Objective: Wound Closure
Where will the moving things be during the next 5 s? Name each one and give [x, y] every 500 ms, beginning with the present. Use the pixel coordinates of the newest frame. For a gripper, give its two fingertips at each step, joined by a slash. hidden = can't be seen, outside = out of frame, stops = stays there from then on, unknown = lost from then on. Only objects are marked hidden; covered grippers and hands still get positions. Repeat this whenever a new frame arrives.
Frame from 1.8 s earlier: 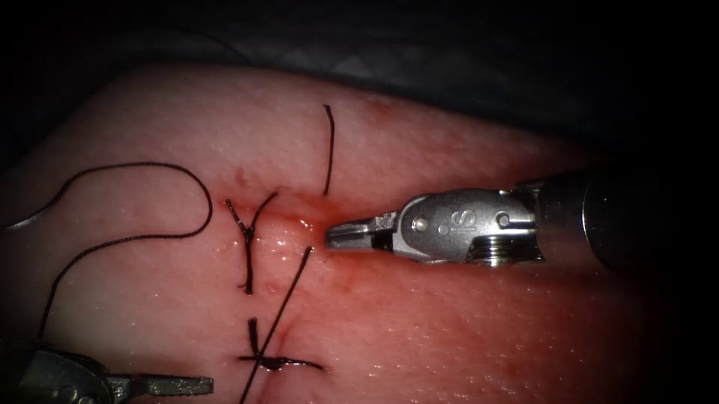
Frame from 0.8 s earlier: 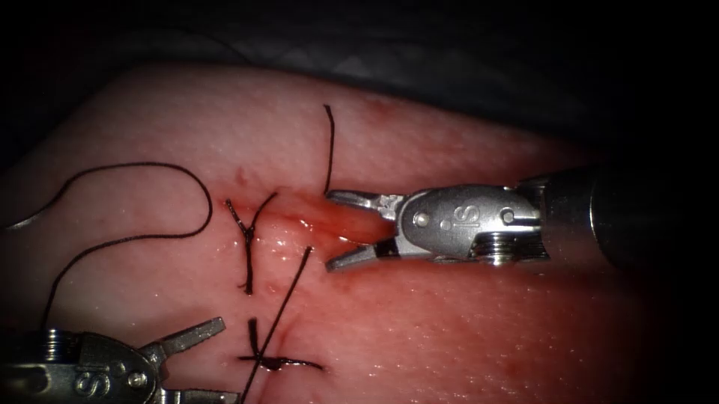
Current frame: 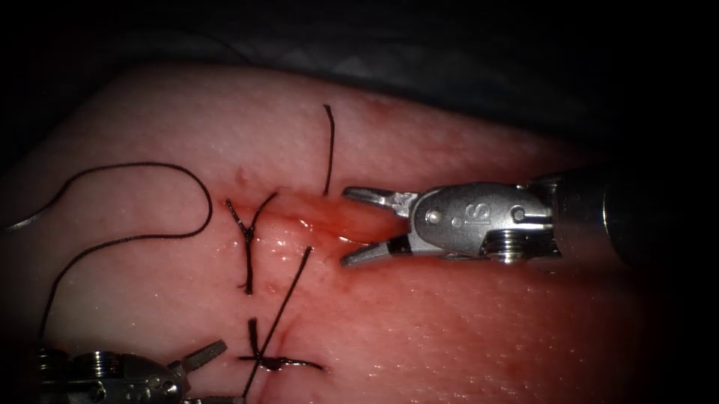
black suture thread: [209, 222] [209, 222] [207, 219] [204, 214] [202, 209] [203, 209] [203, 209] [204, 216] [209, 222] [214, 228] [219, 229]
left gripper: [224, 345]/[243, 403] [236, 361]/[242, 403] [246, 370]/[249, 393] [248, 361]/[248, 373] [242, 338]/[243, 352] [247, 337]/[247, 352] [248, 335]/[249, 349] [234, 278]/[258, 363] [231, 266]/[262, 366] [231, 269]/[264, 364] [260, 308]/[283, 384]
right gripper: [344, 192]/[343, 263] [345, 193]/[344, 264] [341, 196]/[340, 265] [337, 201]/[335, 269] [319, 213]/[321, 281] [289, 223]/[301, 289] [251, 235]/[266, 298] [248, 259]/[253, 280] [275, 237]/[276, 247] [306, 202]/[307, 212] [323, 180]/[324, 190]

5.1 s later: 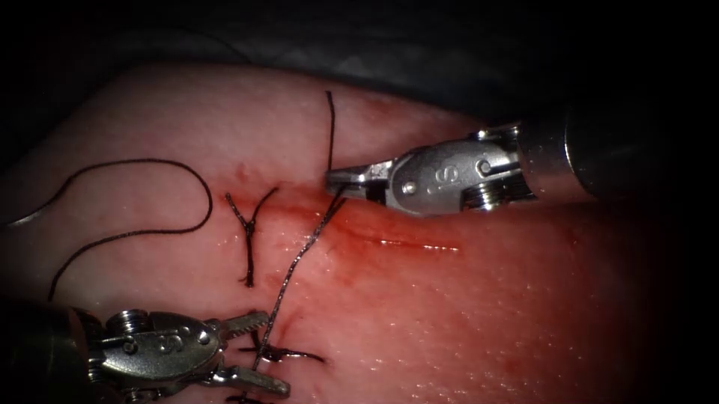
left gripper: [267, 318]/[288, 389] [283, 342]/[289, 362] [280, 276]/[282, 287] [270, 221]/[272, 232] [296, 204]/[297, 215] [320, 200]/[321, 211] [308, 170]/[327, 243] [311, 206]/[325, 291] [318, 261]/[322, 341] [334, 305]/[328, 374] [338, 315]/[325, 359]
right gripper: [326, 176]/[327, 186] [335, 172]/[336, 182] [339, 178]/[340, 189] [355, 146]/[350, 205] [366, 116]/[361, 192] [358, 140]/[357, 167] [373, 144]/[373, 158] [381, 142]/[381, 155] [385, 139]/[385, 152] stops

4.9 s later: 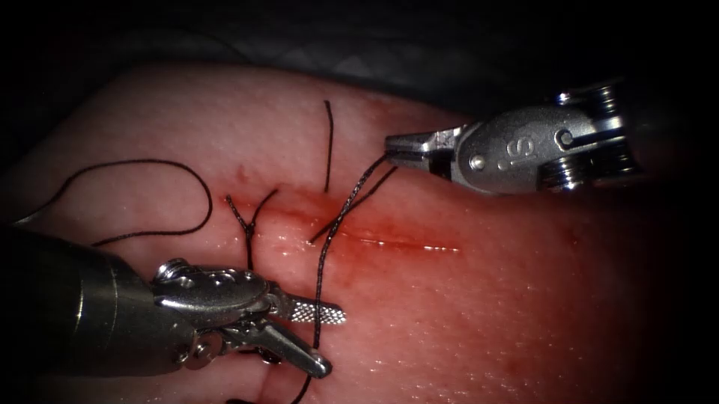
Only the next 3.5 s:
black suture thread: [234, 231] [229, 229] [204, 224] [189, 220] [189, 223] [195, 218] [206, 214] [211, 217]
left gripper: [344, 316]/[328, 369] [316, 307]/[312, 318] [222, 220]/[220, 230] [151, 185]/[149, 198] [151, 191]/[151, 205] [178, 163]/[179, 178] [226, 128]/[227, 141] [247, 123]/[248, 135]
right gripper: [385, 143]/[385, 156] [391, 147]/[391, 160] [386, 165]/[386, 178] [385, 144]/[384, 221] [378, 120]/[377, 155] [345, 114]/[345, 124] [294, 139]/[294, 149] [270, 155]/[270, 166]

